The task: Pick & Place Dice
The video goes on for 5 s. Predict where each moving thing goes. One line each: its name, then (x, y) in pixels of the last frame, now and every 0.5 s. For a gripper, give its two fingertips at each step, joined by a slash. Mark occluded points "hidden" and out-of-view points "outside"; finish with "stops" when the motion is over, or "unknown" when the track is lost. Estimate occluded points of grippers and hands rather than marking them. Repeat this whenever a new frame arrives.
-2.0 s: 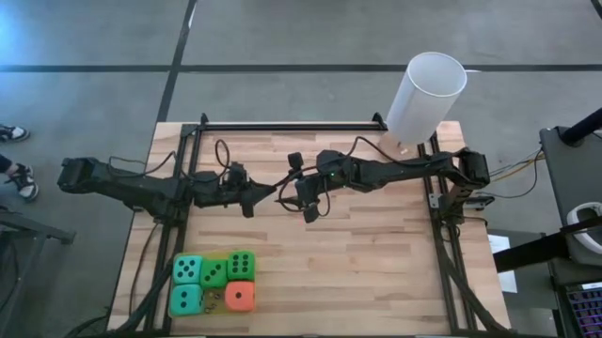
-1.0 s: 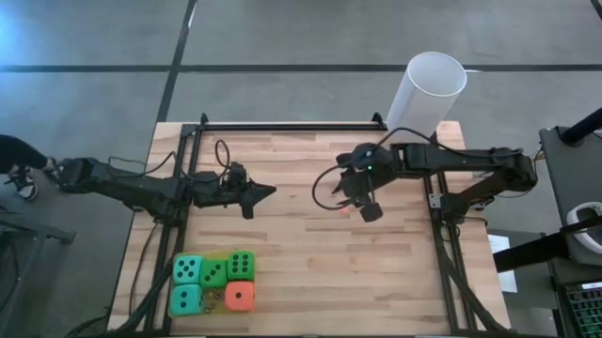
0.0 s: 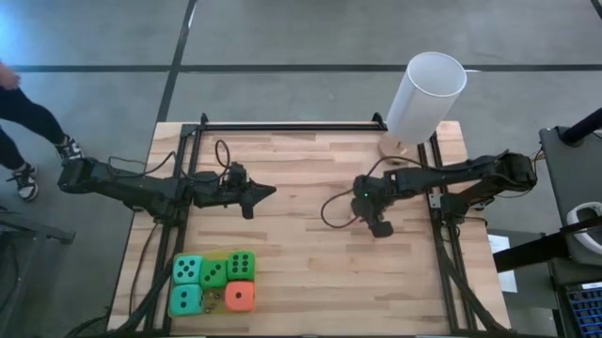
robot's right gripper: (360, 222)/(358, 218) (359, 223)/(357, 220) (357, 221)/(356, 218) (360, 215)/(359, 212) (365, 210)/(364, 208) (366, 213)/(364, 207) (367, 218)/(364, 208) (364, 219)/(362, 210) (365, 222)/(363, 212) (364, 220)/(362, 213) (362, 217)/(361, 216)

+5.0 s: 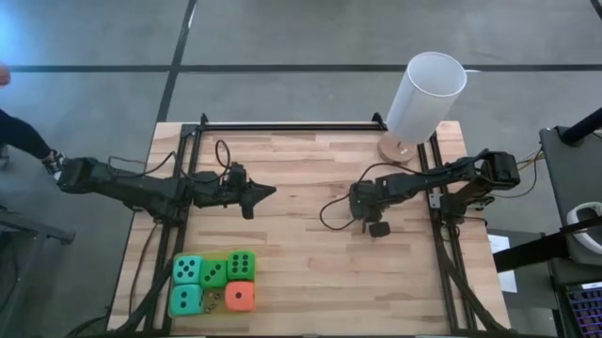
small orange die: hidden hidden (317, 192) (303, 186) (302, 187) (294, 193) (293, 193) (294, 195) (293, 196) hidden hidden
robot's left gripper: (276, 190)/(276, 190) (276, 190)/(276, 190) (275, 191)/(276, 193) (278, 187)/(280, 190) (287, 187)/(288, 189) (292, 192)/(293, 195) stops
robot's right gripper: (362, 217)/(361, 216) (346, 209)/(345, 207) (317, 196)/(316, 194) (300, 186)/(300, 184) (301, 188)/(301, 185) (291, 195)/(290, 192) (291, 195)/(291, 193) (291, 198)/(291, 196) stops

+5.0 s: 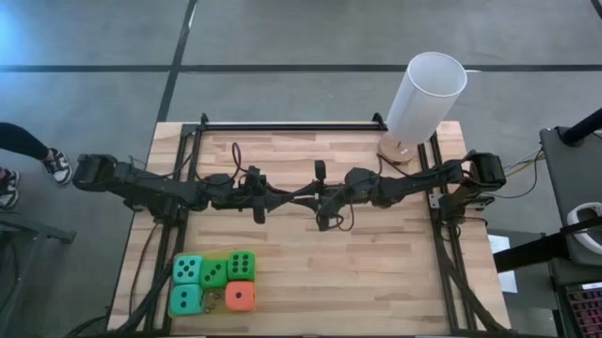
small orange die: hidden hidden hidden hidden hidden hidden (275, 221) (250, 242) (228, 269) hidden hidden
robot's left gripper: (294, 196)/(294, 198) (293, 195)/(294, 199) (294, 197)/(294, 198) (294, 197)/(294, 199) (294, 197)/(294, 199) (294, 204)/(294, 205) (276, 218)/(276, 221) (252, 238)/(251, 241) (229, 270)/(228, 272) (212, 282)/(214, 284) (209, 285)/(213, 291)
robot's right gripper: (289, 200)/(289, 197) (289, 200)/(289, 197) (289, 200)/(289, 197) (289, 202)/(289, 196) (290, 206)/(289, 196) (296, 211)/(294, 199) (315, 216)/(311, 203) stops

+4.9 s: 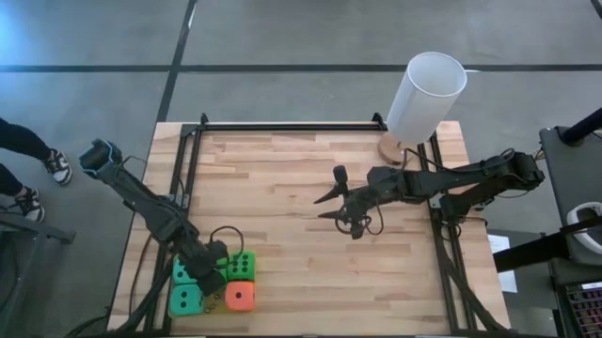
robot's left gripper: (209, 286)/(213, 290) (212, 283)/(215, 289) (230, 259)/(229, 259) (244, 226)/(244, 226) (232, 217)/(232, 217) (218, 205)/(218, 205) (217, 204)/(217, 204) (226, 213)/(226, 213) (231, 217)/(231, 218) stops
robot's right gripper: (318, 215)/(315, 204) (319, 213)/(317, 204) (335, 203)/(335, 203) (362, 210)/(362, 210) (392, 203)/(392, 203) (409, 200)/(409, 200) (413, 201)/(413, 201) (387, 201)/(387, 201) (382, 199)/(382, 199) stops

